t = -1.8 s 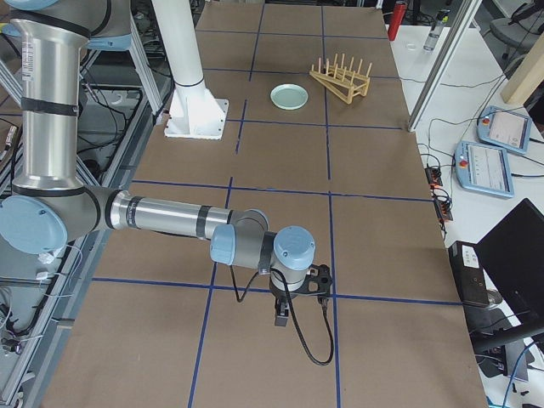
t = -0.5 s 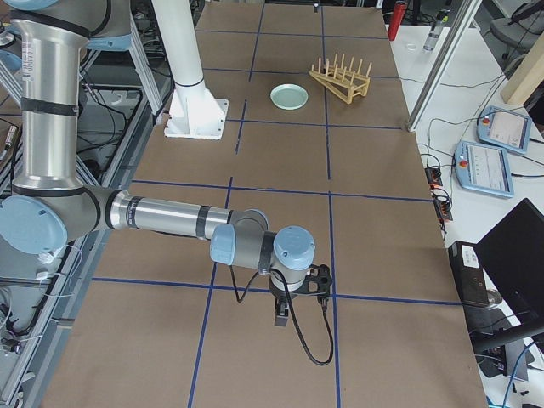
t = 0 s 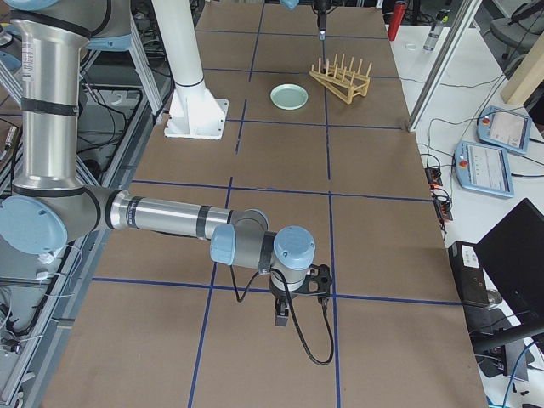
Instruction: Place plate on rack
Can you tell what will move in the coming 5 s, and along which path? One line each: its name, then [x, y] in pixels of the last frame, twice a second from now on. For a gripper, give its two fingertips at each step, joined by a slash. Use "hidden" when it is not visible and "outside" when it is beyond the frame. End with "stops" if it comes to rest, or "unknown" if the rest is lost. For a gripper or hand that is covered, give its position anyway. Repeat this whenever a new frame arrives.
pale green plate: [289, 97] [289, 97] [289, 97] [289, 97] [289, 97] [291, 97] [293, 97] [306, 83] [324, 64] [343, 45] [352, 44]
robot's left gripper: [319, 41]/[320, 45] [311, 71]/[316, 79] [300, 91]/[305, 104] [296, 98]/[299, 110] [294, 104]/[297, 114] [295, 109]/[295, 112] [296, 109]/[296, 109] [302, 91]/[302, 92] [329, 58]/[329, 58] [354, 29]/[355, 28] [363, 26]/[363, 26]

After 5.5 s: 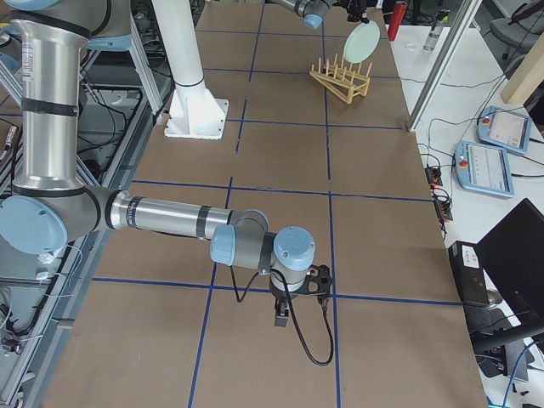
pale green plate: [361, 43] [362, 47] [361, 52] [358, 58] [356, 63] stops
robot's left gripper: [367, 28]/[367, 28] [368, 32]/[368, 31] [365, 40]/[365, 40] [361, 50]/[361, 50] [360, 51]/[361, 51] [357, 54]/[363, 45] [342, 56]/[349, 48] [330, 39]/[332, 39] [326, 15]/[322, 21] outside outside

